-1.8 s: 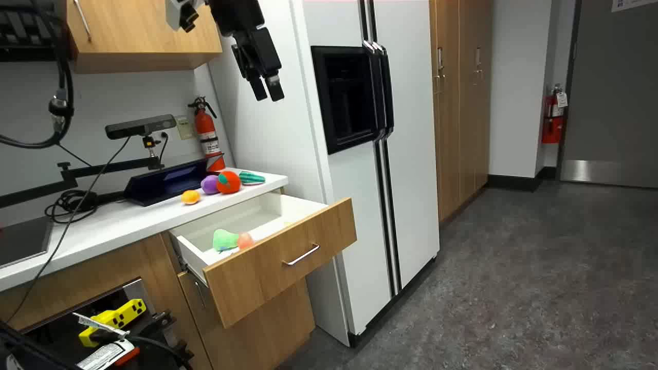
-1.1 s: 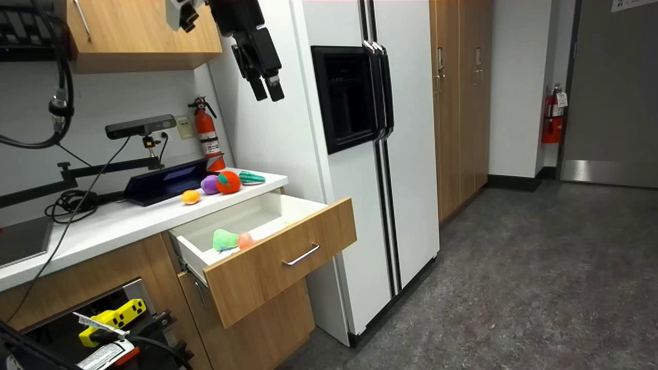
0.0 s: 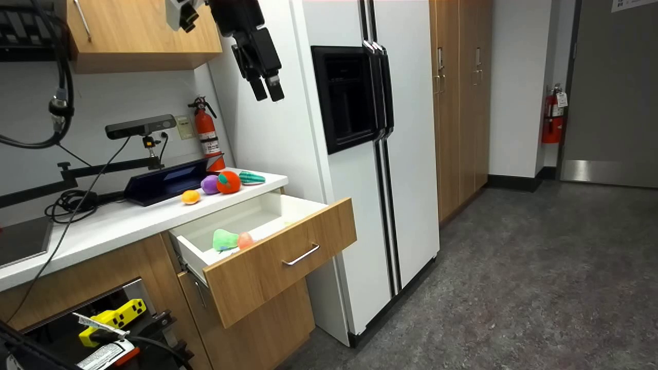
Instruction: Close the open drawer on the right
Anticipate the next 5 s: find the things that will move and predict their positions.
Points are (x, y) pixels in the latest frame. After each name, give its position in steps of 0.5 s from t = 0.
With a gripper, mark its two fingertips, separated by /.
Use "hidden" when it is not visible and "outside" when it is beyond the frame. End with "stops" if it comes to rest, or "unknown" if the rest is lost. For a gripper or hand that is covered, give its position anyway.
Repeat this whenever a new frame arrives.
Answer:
gripper: (279, 99)/(264, 99) (279, 99)/(264, 99) (279, 99)/(264, 99) (279, 101)/(264, 101) (278, 104)/(263, 103) (274, 106)/(260, 106) (269, 111)/(256, 111) (258, 171)/(248, 166) (260, 175)/(249, 169) (285, 206)/(271, 198) (293, 218)/(277, 210)

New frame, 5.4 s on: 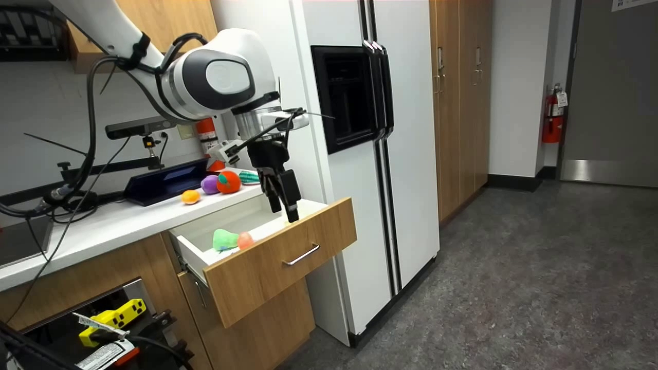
wooden drawer with metal handle: (267, 252) (267, 252) (267, 252) (260, 247) (252, 243) (244, 238) (233, 232) stops
light green plush toy: (225, 239) (225, 239) (225, 239) (217, 236) (210, 232) (204, 229) hidden hidden hidden hidden hidden
peach-coloured plush toy: (245, 242) (245, 242) (245, 242) (237, 237) (229, 232) (222, 228) hidden hidden hidden hidden hidden
gripper: (293, 221)/(278, 212) (309, 247)/(292, 235) (310, 253)/(297, 241) (292, 246)/(289, 241) (267, 239)/(267, 239) (245, 229)/(245, 229) (219, 224)/(219, 224) (206, 222)/(206, 221) (214, 224)/(214, 224) (236, 194)/(235, 194) (228, 147)/(228, 147)

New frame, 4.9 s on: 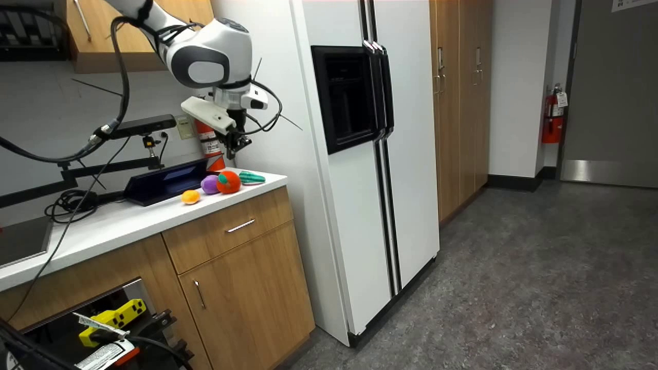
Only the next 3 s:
gripper: (232, 158)/(232, 158) (224, 129)/(223, 129) (230, 123)/(230, 123) (240, 120)/(230, 120) (251, 114)/(226, 116) stops

